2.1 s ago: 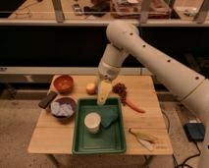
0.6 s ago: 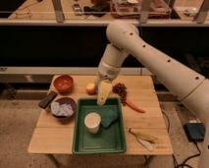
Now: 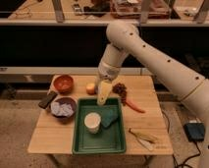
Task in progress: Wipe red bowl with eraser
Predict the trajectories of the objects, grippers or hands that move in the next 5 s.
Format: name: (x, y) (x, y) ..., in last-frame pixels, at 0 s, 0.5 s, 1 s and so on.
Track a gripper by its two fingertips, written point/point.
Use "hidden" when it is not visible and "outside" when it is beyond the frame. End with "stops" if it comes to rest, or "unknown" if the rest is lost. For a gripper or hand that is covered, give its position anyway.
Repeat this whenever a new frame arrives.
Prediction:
robot's right gripper: (99, 86)/(102, 104) (96, 78)/(98, 98) (84, 65)/(84, 86) (67, 60)/(66, 80) (66, 68)/(68, 86) (64, 68)/(68, 87) (51, 74)/(60, 92) (49, 80)/(60, 97) (49, 81)/(60, 97) (49, 81)/(60, 97) (52, 80)/(59, 98)

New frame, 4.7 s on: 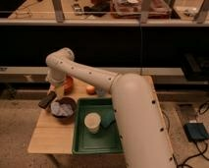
robot's right gripper: (49, 81)/(60, 97) (54, 80)/(56, 99) (56, 79)/(52, 97) (59, 79)/(48, 96) (63, 81)/(42, 90) (62, 82)/(40, 84) (64, 82)/(43, 81) (65, 83)/(45, 76) (61, 84)/(39, 80) (60, 90)/(39, 84) (63, 95)/(43, 87)

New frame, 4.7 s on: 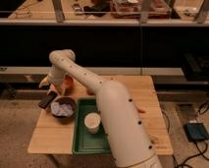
robot's right gripper: (61, 93)/(41, 86) (63, 95)/(43, 87) (62, 95)/(42, 87) (56, 95)/(42, 91) (54, 96)/(43, 93) (61, 97)/(41, 91) (59, 96)/(46, 91) (61, 94)/(40, 88) (57, 92)/(35, 90) (55, 92)/(32, 93) (55, 94)/(32, 96)

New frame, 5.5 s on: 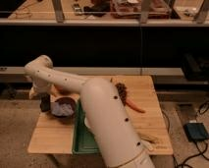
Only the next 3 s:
black eraser: (45, 102) (44, 103) (44, 103) (53, 95) (57, 87) (60, 87) (66, 87)
robot's right gripper: (54, 96)/(32, 98) (50, 97)/(37, 98) (50, 98)/(38, 99) (58, 91)/(46, 90) (64, 83)/(52, 80) (67, 83)/(52, 79) (69, 81)/(67, 80)

